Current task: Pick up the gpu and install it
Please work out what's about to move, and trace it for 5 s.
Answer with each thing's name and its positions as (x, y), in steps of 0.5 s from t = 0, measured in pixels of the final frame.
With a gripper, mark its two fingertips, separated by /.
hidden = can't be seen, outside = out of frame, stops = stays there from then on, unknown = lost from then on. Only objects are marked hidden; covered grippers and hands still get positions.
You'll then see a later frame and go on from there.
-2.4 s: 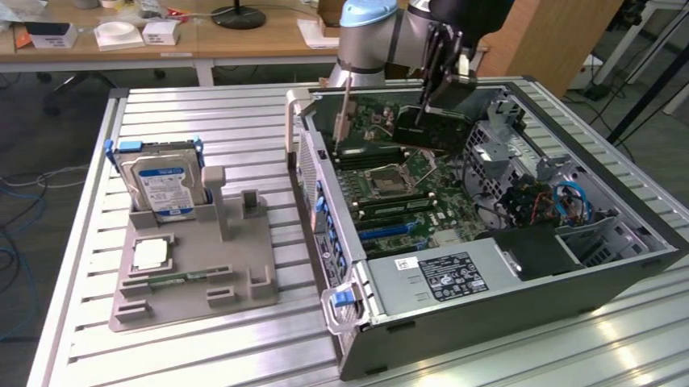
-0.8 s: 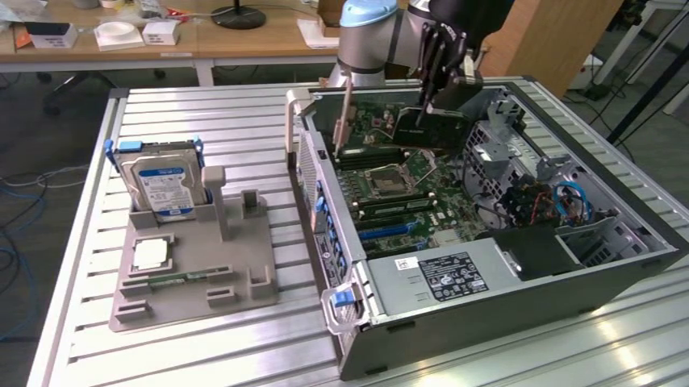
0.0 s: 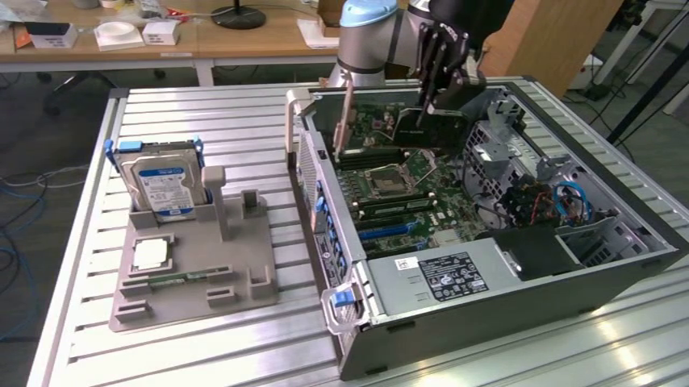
green graphics card with black cooler: (402, 126) (402, 127) (404, 129) (409, 132) (410, 136) (411, 141) (410, 146) stops
gripper: (419, 119)/(423, 127) (419, 119)/(423, 127) (422, 119)/(426, 127) (427, 121)/(431, 129) (428, 124)/(433, 132) (426, 129)/(431, 138) (424, 134)/(430, 143) stops

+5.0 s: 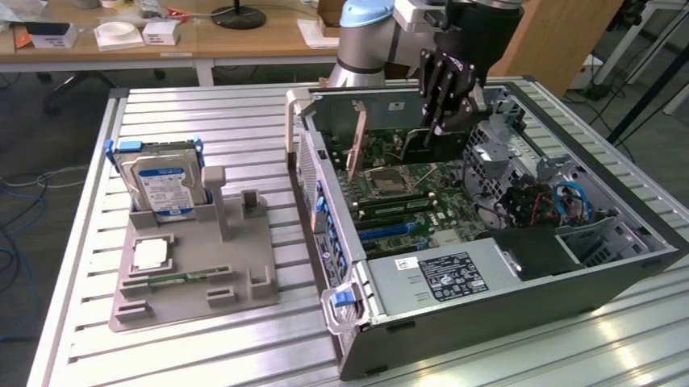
green graphics card with black cooler: (408, 148) (407, 152) (406, 157) (405, 162) (405, 164) (404, 167) (402, 171) (401, 176) (399, 181) stops
gripper: (425, 137)/(430, 145) (424, 140)/(429, 148) (423, 145)/(428, 153) (422, 150)/(427, 158) (422, 151)/(427, 160) (421, 154)/(426, 162) (419, 159)/(424, 167) (418, 164)/(422, 172) (416, 168)/(421, 176) stops

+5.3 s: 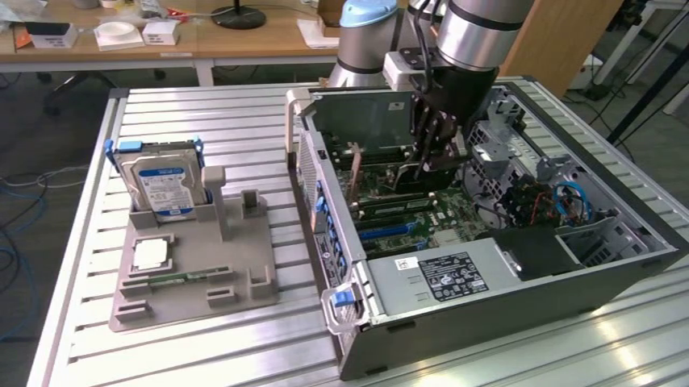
green graphics card with black cooler: (398, 183) (397, 185) (397, 188) (398, 192) (400, 195) (401, 198) (401, 199) (400, 201) stops
gripper: (416, 170)/(420, 178) (415, 171)/(420, 179) (414, 175)/(418, 183) (414, 179)/(418, 188) (416, 184)/(420, 193) (417, 186)/(421, 195) (417, 187)/(421, 195) (416, 188)/(420, 197) stops

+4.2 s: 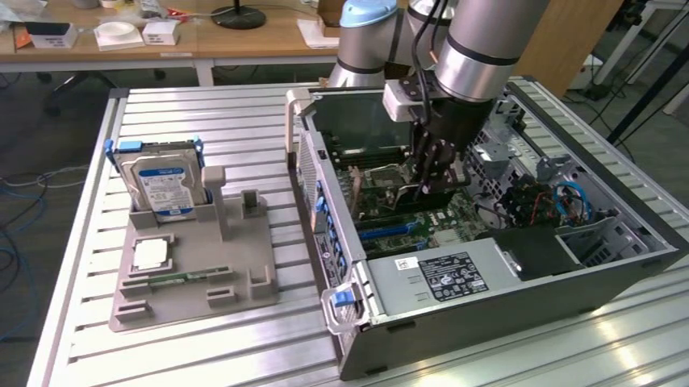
green graphics card with black cooler: (399, 202) (398, 204) (397, 206) (396, 207) (394, 210) (392, 212) stops
gripper: (415, 191)/(419, 199) (415, 191)/(419, 200) (414, 192)/(418, 201) (411, 196)/(416, 204) (409, 199)/(413, 207) (405, 201)/(409, 209) stops

